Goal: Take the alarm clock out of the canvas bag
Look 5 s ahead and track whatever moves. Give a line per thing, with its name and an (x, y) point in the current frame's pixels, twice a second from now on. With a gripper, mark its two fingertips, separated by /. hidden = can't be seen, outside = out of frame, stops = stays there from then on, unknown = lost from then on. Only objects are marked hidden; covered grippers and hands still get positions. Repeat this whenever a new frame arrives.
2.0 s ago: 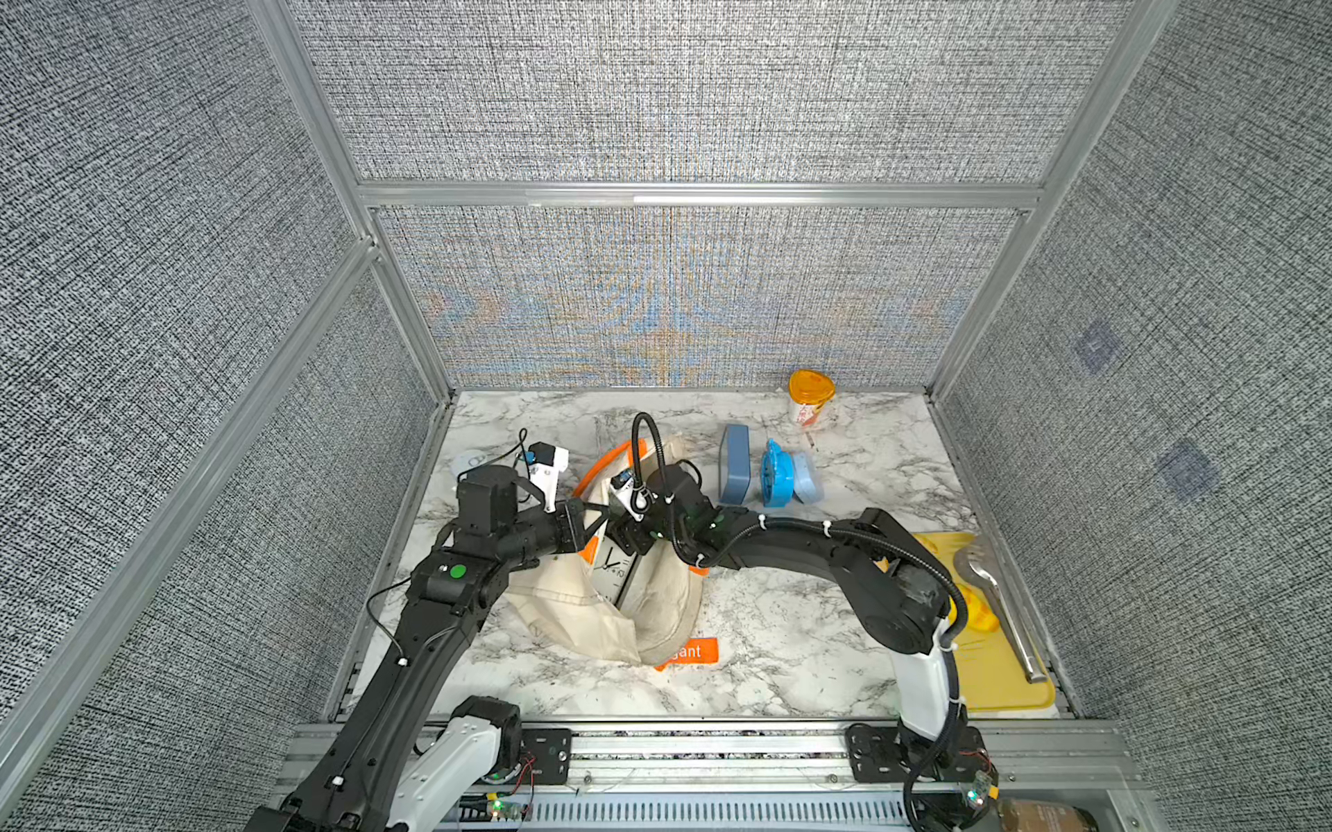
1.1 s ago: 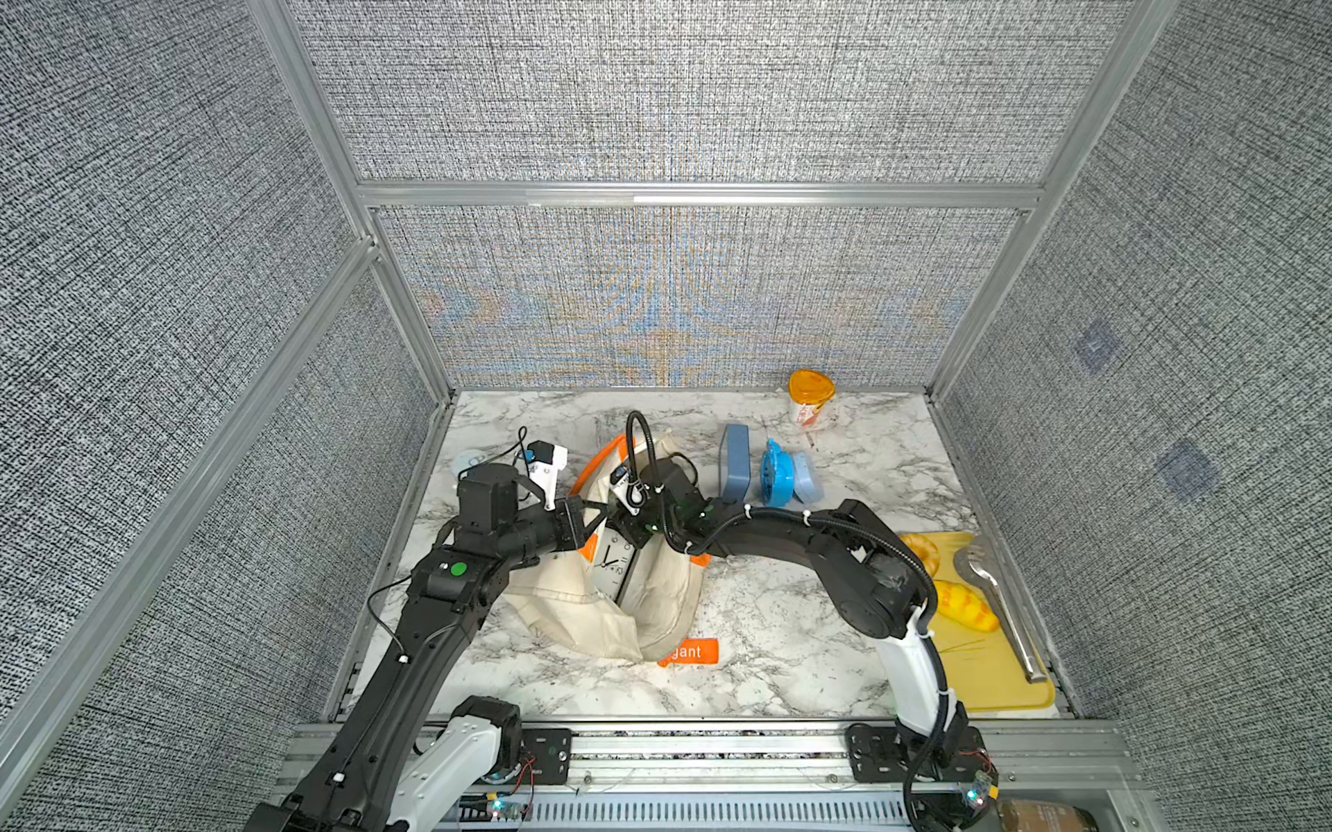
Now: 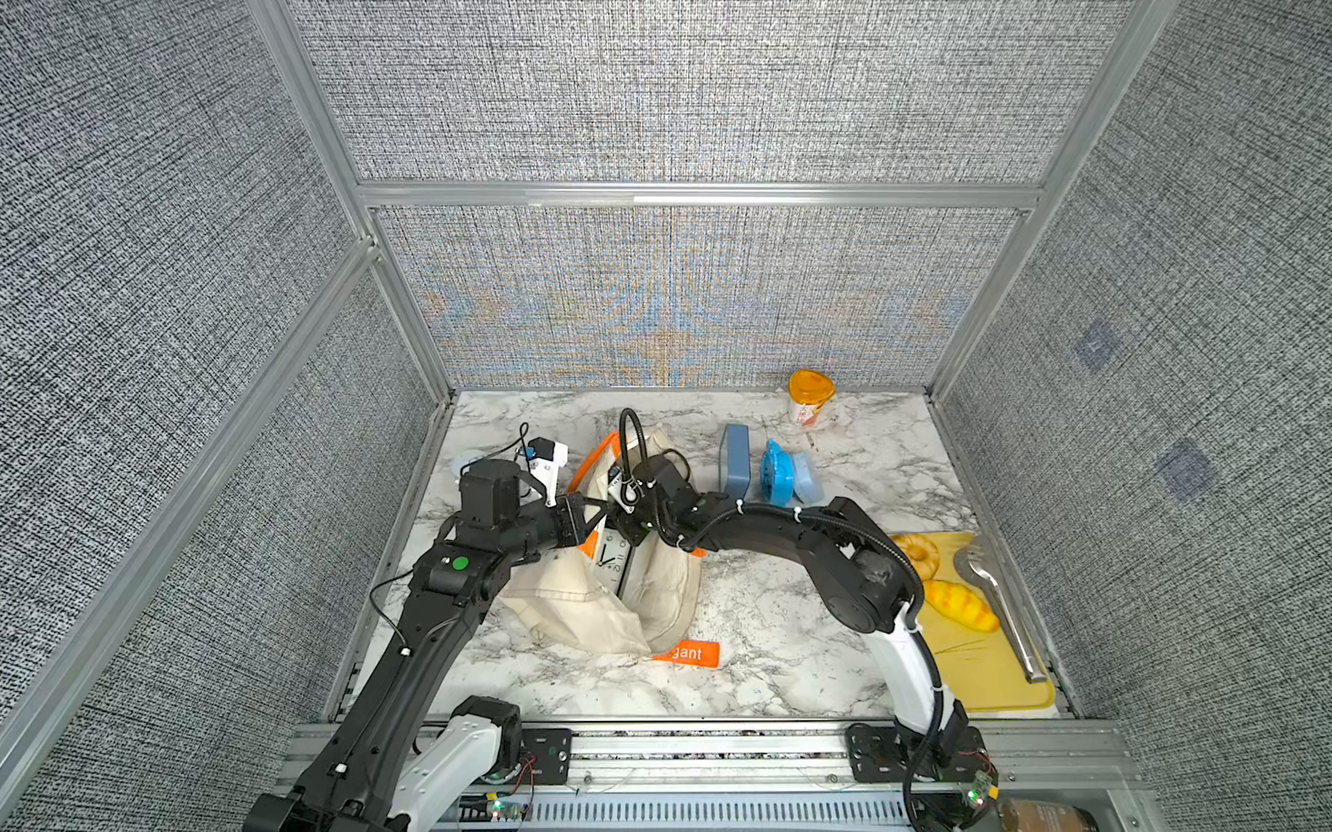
small dark grey clock: hidden hidden hidden hidden (676, 489) (710, 463) (694, 470) (683, 466) (685, 463) (689, 460) hidden
mint green square alarm clock: hidden hidden hidden hidden (631, 514) (609, 512) stops
left gripper: (610, 501)/(610, 508) (612, 503)/(612, 509) (590, 499)/(591, 506) (567, 494)/(569, 502) (532, 493)/(536, 501) (507, 495)/(511, 503) (521, 501)/(525, 509) (531, 501)/(535, 510) (535, 501)/(539, 510) (536, 502)/(540, 510) (546, 509)/(548, 517)
right gripper: (606, 520)/(616, 537) (613, 512)/(626, 529) (625, 504)/(630, 523) (636, 496)/(633, 517) (672, 475)/(663, 496) (704, 449)/(707, 474) (688, 457)/(698, 476) (677, 458)/(689, 472) (678, 458)/(692, 472) (673, 454)/(694, 469) (661, 440)/(681, 459)

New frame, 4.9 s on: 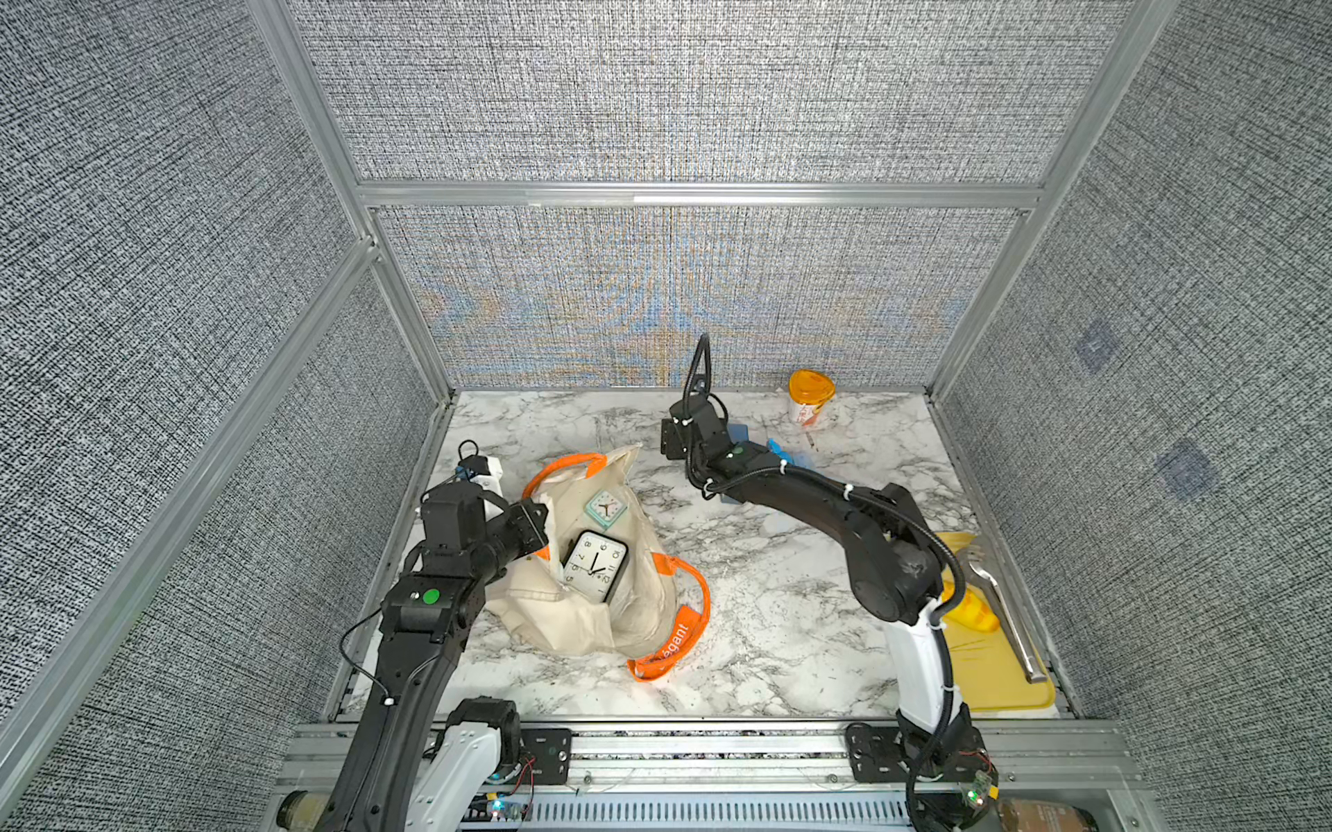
left gripper: (545, 505)/(547, 514) (552, 530)/(554, 537) (558, 562)/(560, 568) (561, 536)/(563, 542) (565, 519)/(567, 525) (570, 533)/(570, 540) (573, 537)/(573, 543) (583, 537)/(583, 544) stops
right gripper: (664, 431)/(685, 445) (641, 503)/(656, 547) (618, 566)/(626, 601) (612, 574)/(630, 607) (603, 582)/(627, 612) (584, 589)/(602, 614) (582, 577)/(597, 602) (588, 562)/(601, 584) (585, 554)/(596, 574) stops

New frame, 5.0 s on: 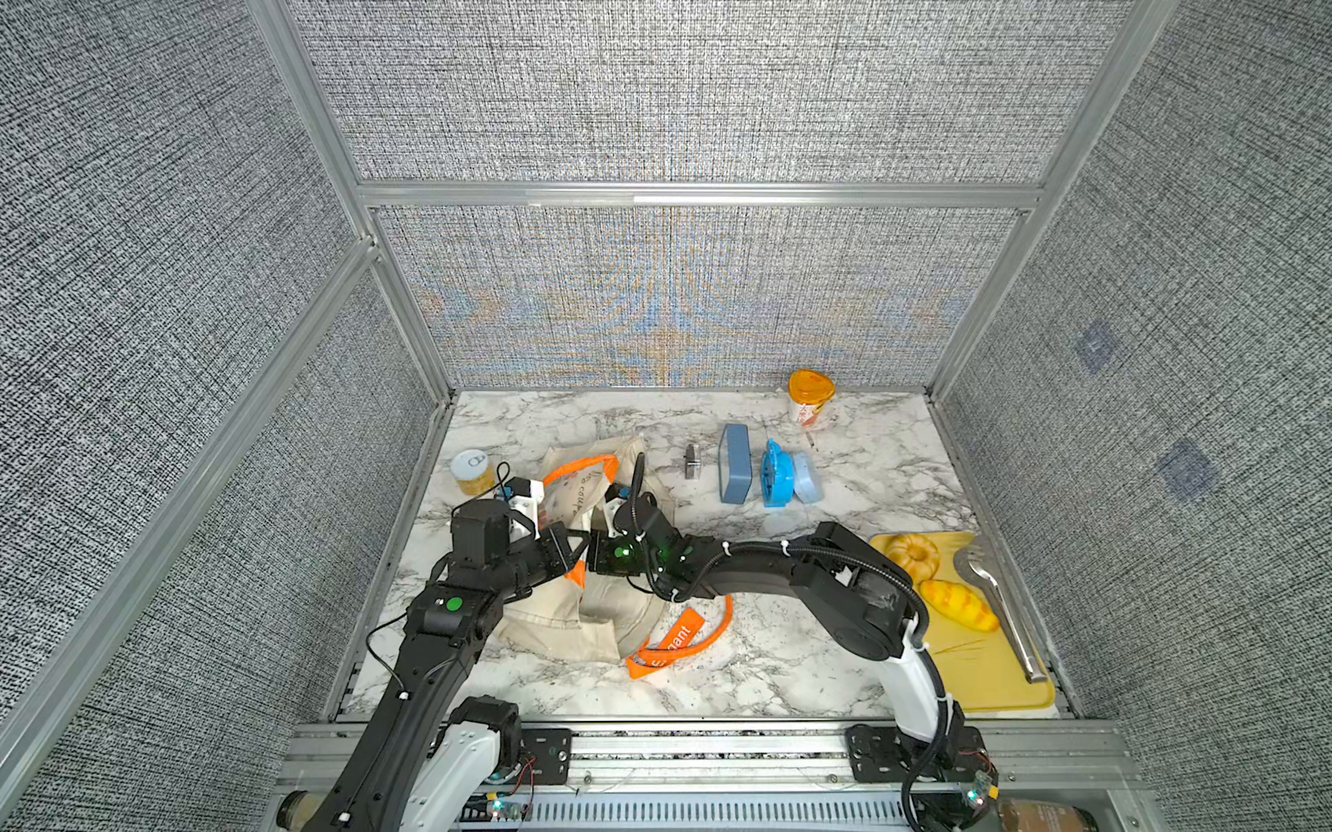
black rectangular alarm clock with white face: (589, 564) (598, 567) (603, 575) (607, 580) (618, 580) (629, 568) (634, 556) (635, 554) hidden hidden hidden
left gripper: (589, 532)/(589, 539) (603, 537)/(603, 543) (607, 536)/(607, 543) (607, 535)/(607, 546) (570, 508)/(578, 532) (561, 507)/(570, 533) (562, 496)/(571, 521) (546, 515)/(558, 538) (567, 522)/(577, 534) (576, 522)/(582, 531) (582, 524)/(586, 530)
right gripper: (581, 547)/(593, 566) (593, 545)/(607, 561) (600, 546)/(615, 560) (606, 550)/(621, 563) (615, 557)/(628, 570) (624, 554)/(636, 566) (626, 548)/(639, 562) (626, 547)/(639, 562) (625, 543)/(637, 558) stops

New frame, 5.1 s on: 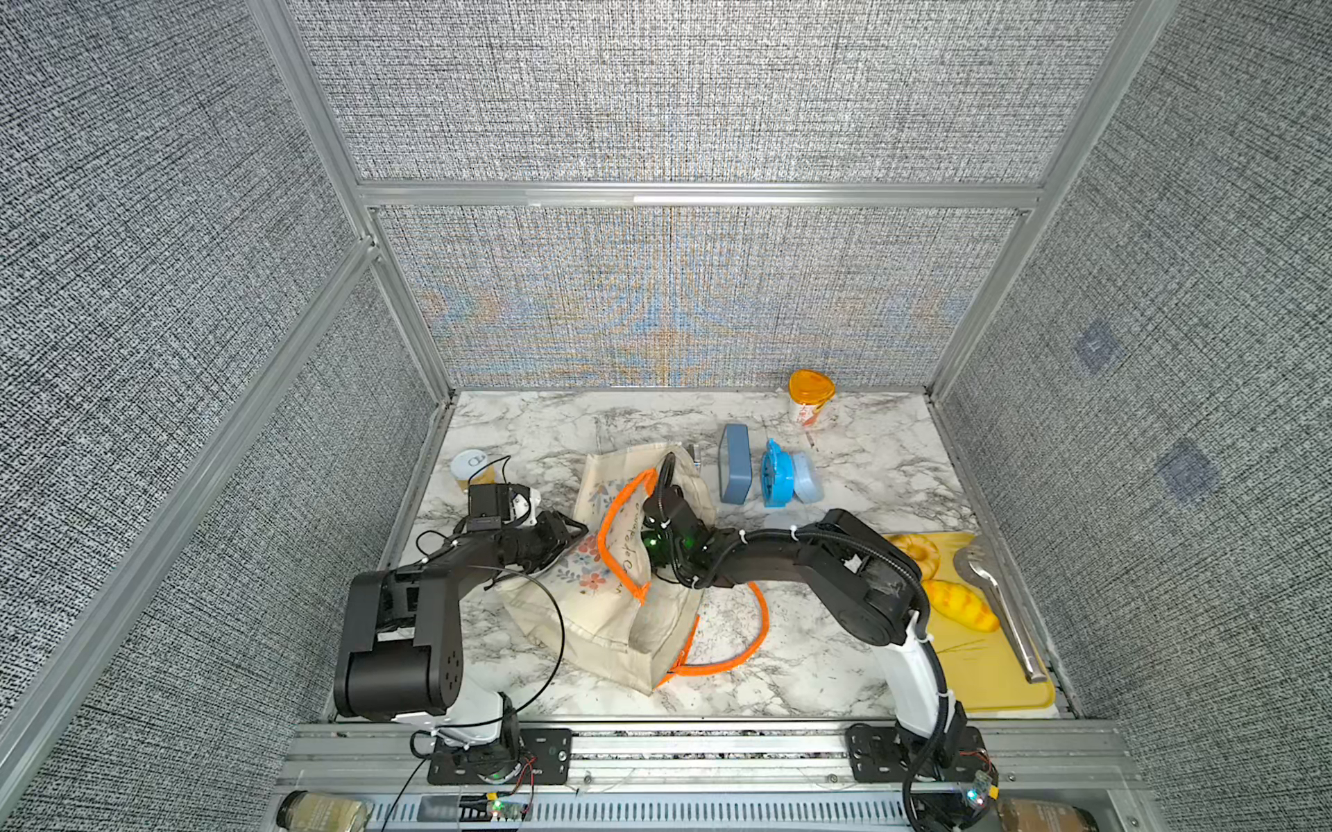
canvas bag with orange handles: (614, 568) (613, 569) (610, 570) (609, 569) (605, 565) (601, 558) (599, 544) (611, 535) (598, 546) (572, 555) (568, 553)
black rectangular alarm clock with white face: hidden (635, 551) (630, 539) (621, 524) (615, 526) (615, 524) (659, 517) (754, 500) (769, 513) (740, 518) (720, 511)
mint green square alarm clock: hidden hidden hidden hidden hidden hidden hidden (621, 488) (612, 497) (592, 503) (589, 501)
pale blue round alarm clock: hidden hidden hidden hidden hidden hidden hidden (578, 549) (559, 556) (532, 559) (531, 562)
left gripper: (583, 524)/(587, 530) (566, 489)/(582, 502) (558, 468)/(579, 484) (604, 499)/(606, 524) (603, 522)/(603, 547) (580, 508)/(583, 527) (566, 498)/(570, 508) (560, 494)/(564, 502) (531, 506)/(535, 515) (518, 512)/(522, 520) (526, 516)/(530, 524)
right gripper: (631, 537)/(643, 551) (629, 534)/(641, 548) (624, 515)/(638, 527) (613, 501)/(628, 514) (606, 502)/(622, 513) (599, 504)/(622, 513) (644, 503)/(668, 515) (737, 488)/(764, 500) (750, 506)/(777, 514) (723, 510)/(748, 515) (702, 503)/(727, 504)

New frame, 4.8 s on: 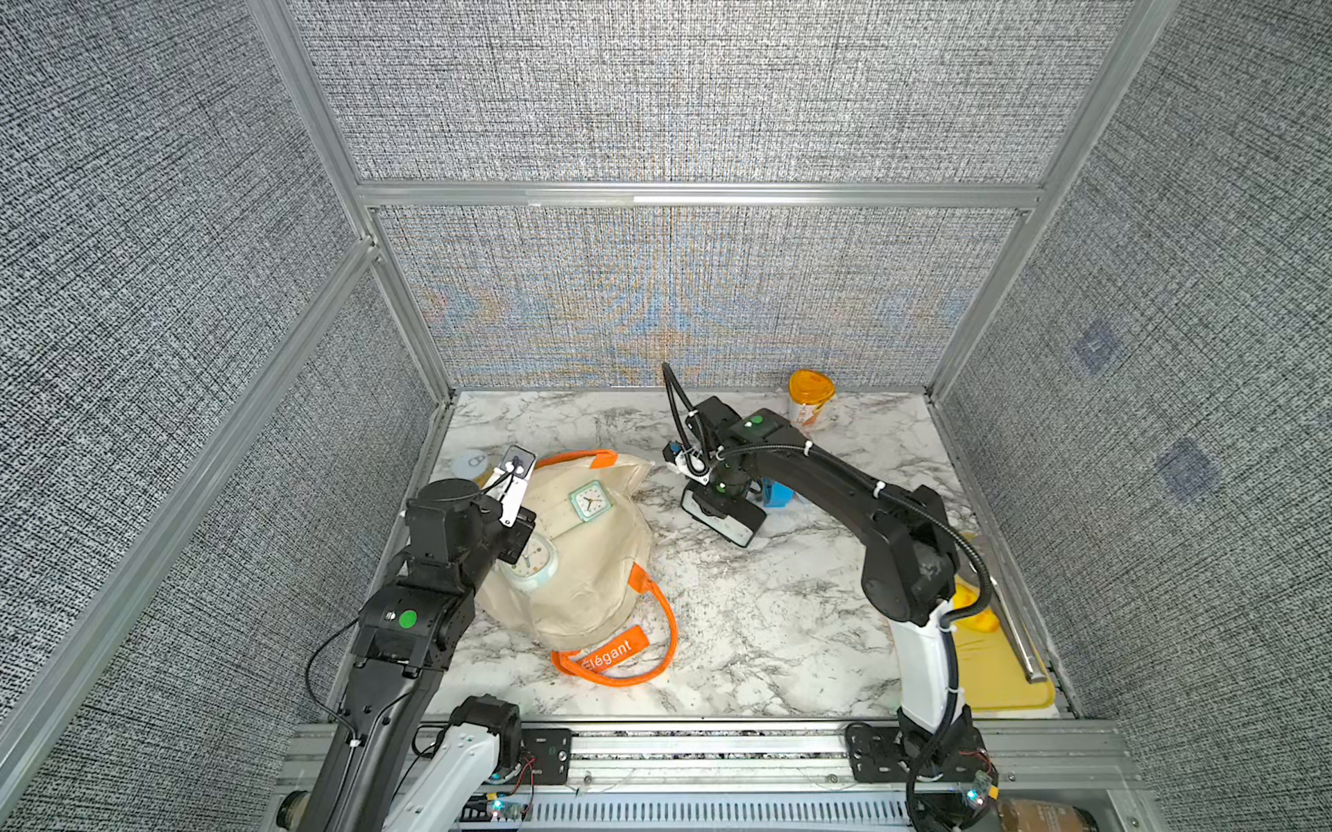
left gripper: (524, 516)/(529, 524) (528, 516)/(532, 524) (529, 516)/(533, 524) (536, 524)/(541, 532) (544, 515)/(547, 523) (546, 500)/(548, 508) (547, 494)/(549, 502) (551, 495)/(553, 503) stops
right gripper: (703, 503)/(728, 505) (698, 502)/(723, 502) (691, 499)/(724, 497) (691, 438)/(720, 457) (646, 494)/(674, 523) (586, 556)/(614, 583) (557, 558)/(582, 581) (555, 560)/(575, 588) stops

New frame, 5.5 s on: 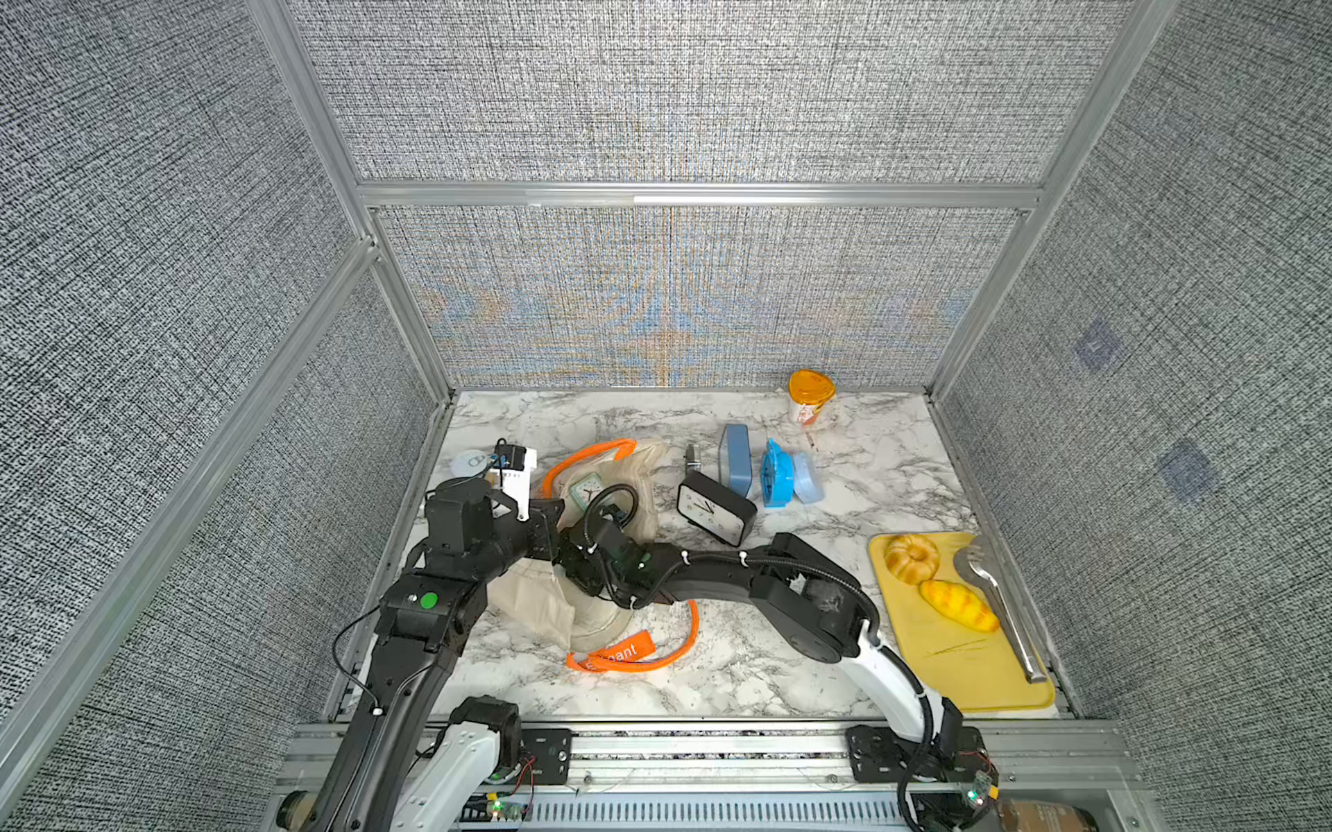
canvas bag with orange handles: (572, 553) (569, 552) (568, 551) (568, 550) (570, 547) (573, 546) (577, 545) (594, 546) (608, 548) stops
mint green square alarm clock: (587, 493) (585, 491) (583, 489) hidden hidden hidden (585, 491) (608, 492) (630, 495) stops
right gripper: (552, 549)/(568, 580) (549, 542)/(564, 574) (546, 546)/(562, 575) (537, 535)/(550, 563) (540, 539)/(554, 571) (543, 542)/(559, 579) (546, 544)/(564, 584) (553, 540)/(570, 579) (562, 540)/(578, 575) (573, 552)/(588, 585) (581, 560)/(597, 593)

